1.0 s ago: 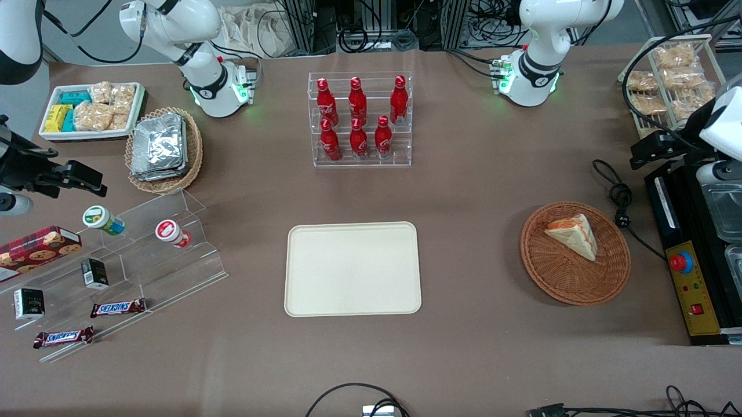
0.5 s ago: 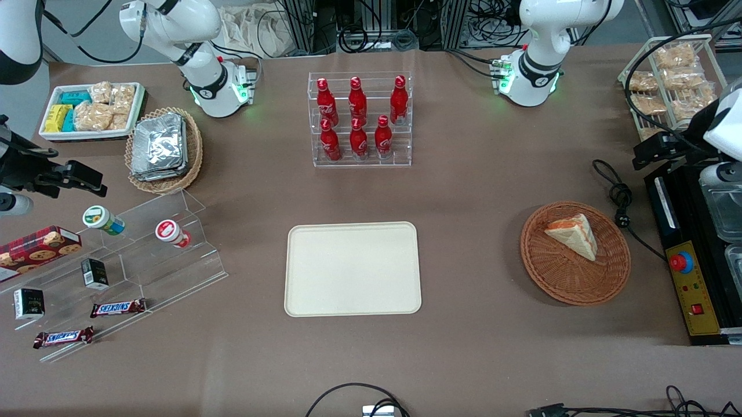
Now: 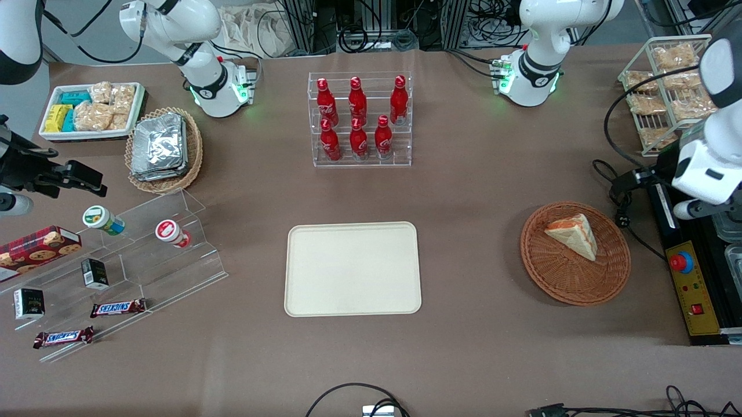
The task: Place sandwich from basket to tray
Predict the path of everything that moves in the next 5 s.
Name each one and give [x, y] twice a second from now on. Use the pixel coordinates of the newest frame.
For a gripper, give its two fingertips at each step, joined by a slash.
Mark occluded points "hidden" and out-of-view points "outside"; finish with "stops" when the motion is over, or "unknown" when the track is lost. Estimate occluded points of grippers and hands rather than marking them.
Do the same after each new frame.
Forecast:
wrapped triangular sandwich: [574, 235] [574, 235] [574, 235] [574, 235] [574, 235] [574, 235] [575, 235] [578, 234] [579, 234] [570, 239] [549, 242]
gripper: [615, 192]/[656, 180] [590, 211]/[620, 193] [586, 217]/[610, 197] [582, 225]/[601, 203] [577, 232]/[594, 209] [570, 239]/[586, 217] [566, 242]/[581, 221] [567, 238]/[574, 229] [576, 227]/[581, 223] [570, 225]/[576, 223] [551, 223]/[558, 223]

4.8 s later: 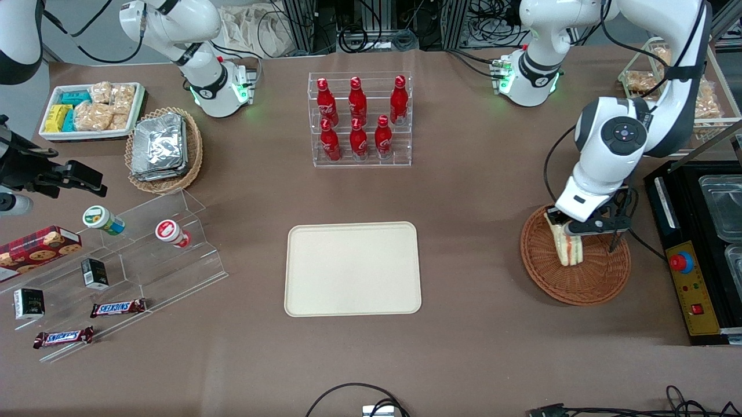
wrapped triangular sandwich: [566, 241] [532, 244] [494, 247] [446, 256] [400, 264] [394, 268] stops
gripper: [562, 226]/[569, 225] [539, 219]/[546, 219] [492, 226]/[500, 227] [426, 235]/[433, 236] [399, 248]/[406, 249] [391, 255]/[397, 256] [389, 256]/[397, 257] [376, 262]/[406, 261] [397, 270]/[432, 265] [473, 280]/[511, 265] [546, 257]/[590, 243]

